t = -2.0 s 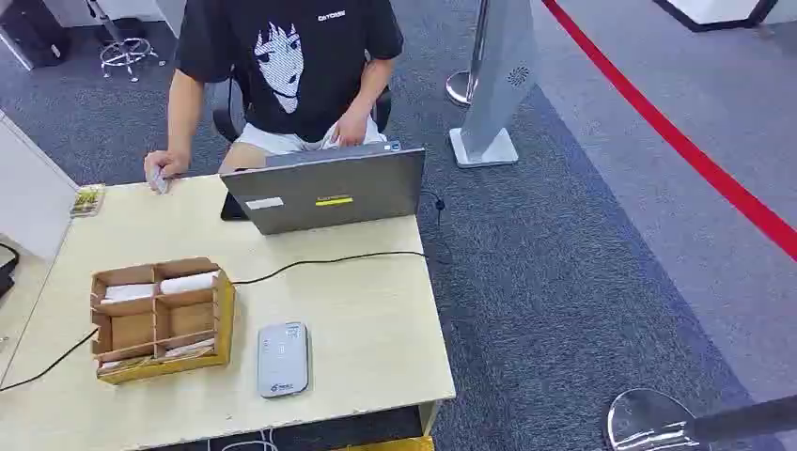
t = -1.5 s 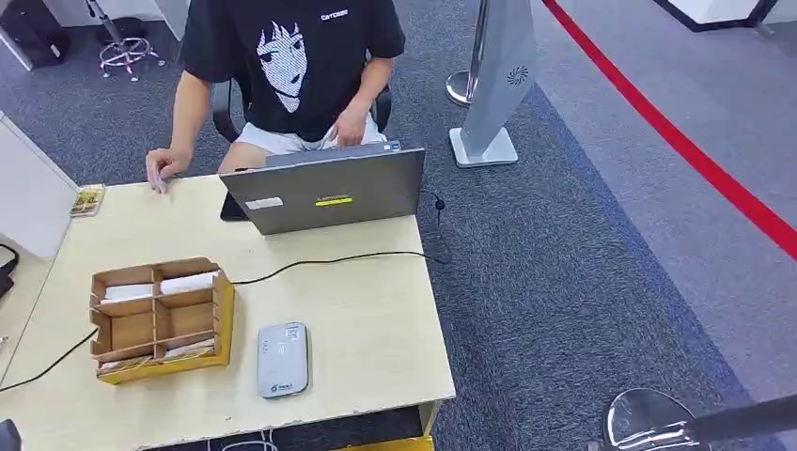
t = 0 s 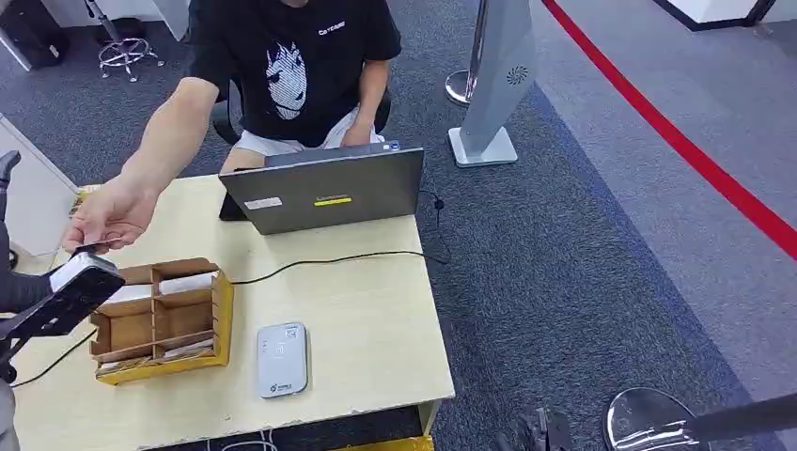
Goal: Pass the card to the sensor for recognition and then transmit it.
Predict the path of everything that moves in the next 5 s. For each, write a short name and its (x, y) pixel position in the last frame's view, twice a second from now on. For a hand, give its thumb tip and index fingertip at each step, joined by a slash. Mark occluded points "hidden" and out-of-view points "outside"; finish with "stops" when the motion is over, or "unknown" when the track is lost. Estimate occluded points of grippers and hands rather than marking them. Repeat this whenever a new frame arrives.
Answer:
white ID card: (92, 244) (32, 191) (12, 166) (196, 268) (226, 293) (255, 319) (253, 308) (242, 289) (230, 269) (153, 226) (114, 198)
left robot hand: (56, 274)/(14, 154) (34, 197)/(25, 148) (0, 178)/(0, 161) (191, 275)/(191, 253) (221, 298)/(222, 277) (252, 321)/(253, 302) (248, 311)/(249, 292) (235, 293)/(237, 274) (223, 275)/(224, 257) (140, 234)/(140, 217) (93, 214)/(85, 183)
right robot hand: (499, 436)/(521, 417) (488, 422)/(509, 402) (488, 419)/(511, 399) (504, 434)/(526, 414) (499, 427)/(520, 406) (494, 420)/(514, 399) (493, 420)/(513, 399) (492, 421)/(513, 401) (492, 422)/(513, 402) (488, 420)/(509, 400) (485, 418)/(506, 398)
human hand on the left: (91, 240)/(68, 247) (34, 184)/(20, 189) (0, 146)/(2, 162) (197, 136)/(199, 142) (236, 140)/(235, 147) (276, 144)/(272, 151) (287, 144)/(282, 152) (291, 143)/(285, 151) (295, 142)/(289, 151) (172, 168)/(167, 181) (107, 183)/(102, 196)
human hand on the right: (344, 142)/(349, 152) (340, 142)/(346, 152) (341, 142)/(347, 152) (336, 142)/(342, 151) (333, 129)/(340, 142) (329, 116)/(337, 133) (326, 113)/(334, 130) (323, 113)/(331, 130) (320, 113)/(327, 130) (333, 121)/(340, 137) (339, 128)/(346, 142)

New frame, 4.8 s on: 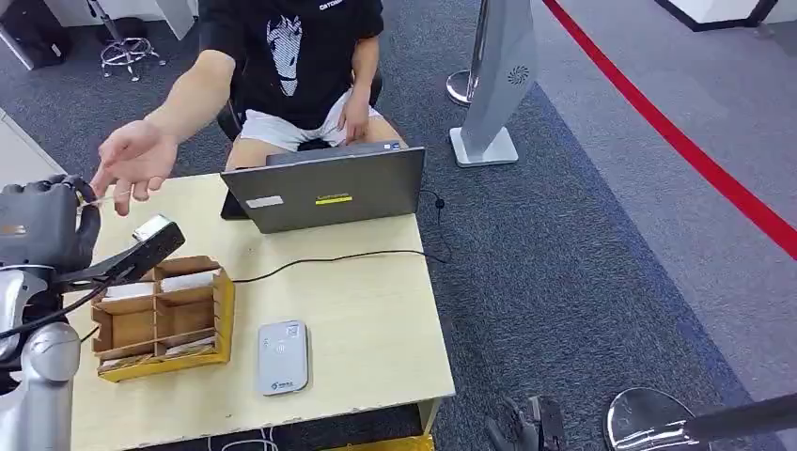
white ID card: (106, 199) (126, 195) (145, 191) (147, 193) (144, 197) stops
thin white card: (189, 348) (189, 348) (189, 348) (189, 348) (189, 348) (189, 348) (189, 348) (189, 348) (189, 346) (176, 292) (134, 242)
left robot hand: (91, 209)/(90, 193) (95, 220)/(77, 169) (100, 231)/(65, 144) (132, 271)/(106, 182) (172, 318)/(161, 234) (202, 358)/(204, 279) (196, 367)/(204, 290) (189, 376)/(203, 302) (187, 356)/(194, 326) (171, 300)/(175, 280) (123, 250)/(124, 231)
human hand on the left: (98, 183)/(95, 199) (121, 182)/(113, 192) (144, 181)/(132, 185) (175, 171)/(163, 175) (209, 160)/(198, 164) (237, 151)/(226, 156) (238, 152)/(227, 157) (239, 153)/(228, 158) (239, 153)/(228, 158) (225, 150)/(219, 157) (149, 183)/(150, 194)

